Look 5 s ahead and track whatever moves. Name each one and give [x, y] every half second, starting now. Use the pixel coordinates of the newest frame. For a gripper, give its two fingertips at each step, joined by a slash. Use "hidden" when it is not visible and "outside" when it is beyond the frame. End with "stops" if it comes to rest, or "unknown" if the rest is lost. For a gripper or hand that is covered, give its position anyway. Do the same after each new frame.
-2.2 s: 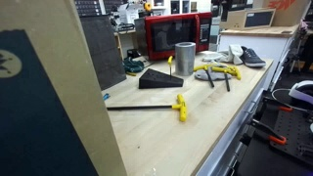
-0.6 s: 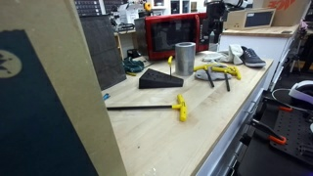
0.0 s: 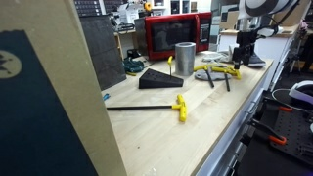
thin yellow T-handle hex key: [234, 72] [234, 72] [234, 72] [234, 73] [232, 73] [229, 70] [225, 65] [223, 50] [210, 24] [211, 23] [215, 26]
gripper: [246, 65]/[237, 69] [242, 62]/[232, 64] [242, 64]/[232, 66] [236, 68]/[231, 69] [230, 68]/[229, 69] [227, 66]/[225, 67] [224, 60]/[222, 60] [223, 50]/[221, 49] [210, 22]/[208, 21] [201, 13]/[199, 12] [212, 26]/[210, 25]

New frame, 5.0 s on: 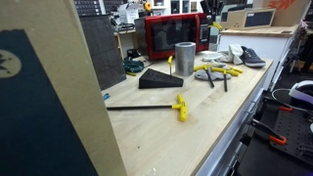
thin yellow T-handle hex key: [215, 26] [230, 37] [230, 46] [228, 53] [227, 59] [222, 64] [219, 66] stops
gripper: [212, 26]/[210, 25] [225, 36]/[224, 37] [224, 43]/[223, 44] [220, 52]/[220, 53] [222, 56]/[222, 57] [214, 62]/[214, 65] [218, 52]/[213, 56] [238, 40]/[229, 43] [234, 49]/[220, 51] [232, 55]/[216, 56] [233, 58]/[217, 58]

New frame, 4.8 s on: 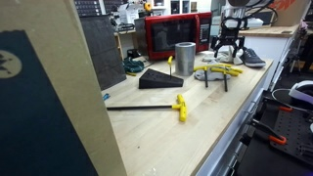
thin yellow T-handle hex key: [219, 66] [219, 66] [219, 66] [220, 66] [219, 59] [218, 45] [209, 27] [195, 13] [187, 18] [175, 25] [172, 33]
gripper: [233, 57]/[216, 57] [235, 62]/[218, 62] [233, 66]/[221, 66] [231, 66]/[223, 66] [228, 60]/[219, 60] [226, 45]/[217, 45] [218, 24]/[210, 25] [202, 8]/[195, 11] [194, 13]/[188, 16] [180, 21]/[174, 25] [178, 28]/[172, 32]

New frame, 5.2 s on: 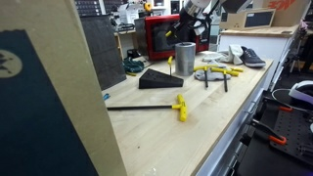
thin yellow T-handle hex key: [173, 36] [173, 39] [178, 42] [179, 42] stops
gripper: [177, 30]/[172, 35] [177, 34]/[173, 38] [182, 37]/[177, 42] [194, 33]/[184, 42] [204, 35]/[193, 43] [207, 44]/[194, 46] [195, 46]/[180, 44] [195, 10]/outside outside outside outside

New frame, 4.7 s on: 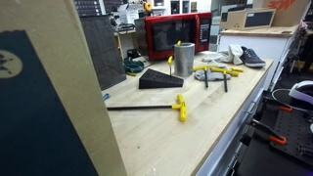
gripper: outside outside [199, 19]/[183, 14] [197, 27]/[180, 23] [195, 35]/[179, 32] [196, 40]/[179, 38] [196, 38]/[180, 36] [197, 38]/[180, 37] [188, 41]/[172, 40] [182, 38]/[165, 39] [186, 36]/[170, 39]

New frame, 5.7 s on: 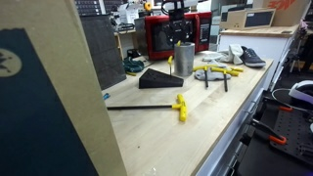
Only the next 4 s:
thin yellow T-handle hex key: [180, 44] [180, 45] [180, 45] [182, 45] [182, 43] [178, 35] [168, 24] [157, 23] [155, 30]
gripper: [184, 44]/[174, 46] [182, 45]/[173, 46] [187, 43]/[170, 45] [184, 44]/[175, 45] [181, 44]/[178, 44] [178, 33]/[175, 34] [166, 20]/[163, 20] [153, 17]/[150, 16] [153, 31]/[150, 30]

